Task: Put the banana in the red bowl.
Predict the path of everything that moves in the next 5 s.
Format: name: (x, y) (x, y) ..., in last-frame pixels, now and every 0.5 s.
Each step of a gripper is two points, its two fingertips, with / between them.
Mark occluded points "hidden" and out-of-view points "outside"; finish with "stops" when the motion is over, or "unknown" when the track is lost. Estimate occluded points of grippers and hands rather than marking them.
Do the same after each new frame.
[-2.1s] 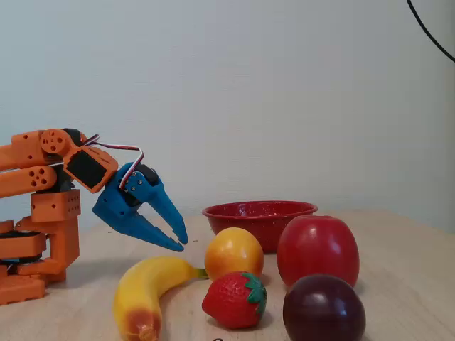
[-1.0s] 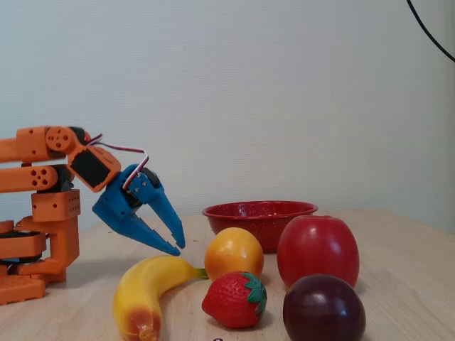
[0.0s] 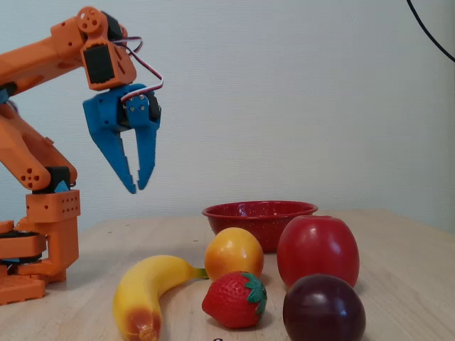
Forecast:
yellow banana: (149, 291) (149, 291) (149, 291) (149, 291) (149, 291) (149, 291) (149, 291) (149, 291) (142, 294) (119, 281) (141, 226)
blue robot gripper: (134, 193)/(141, 189) (107, 213)/(167, 191) (81, 234)/(194, 194) (81, 268)/(202, 227) (85, 289)/(207, 246) (88, 310)/(210, 266) (91, 312)/(210, 271) (92, 313)/(193, 290) (102, 313)/(169, 302) (88, 295)/(138, 293) (112, 242)/(157, 240)

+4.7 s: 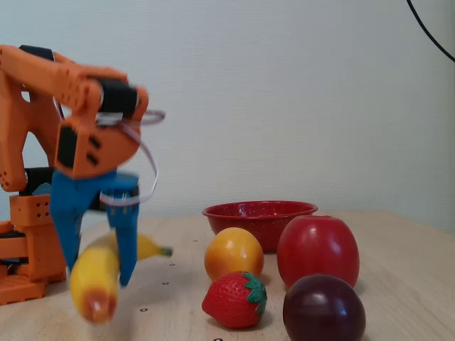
yellow banana: (107, 271) (163, 196) (220, 121) (237, 126) (247, 162) (250, 197) (239, 203) stops
blue robot gripper: (75, 283)/(124, 286) (136, 214)/(180, 209) (198, 146)/(235, 132) (223, 150)/(248, 125) (230, 187)/(250, 161) (234, 202)/(255, 178) (237, 185)/(247, 174) (222, 178)/(227, 171) (199, 199)/(204, 192) (192, 230)/(195, 222) (193, 236)/(196, 228)

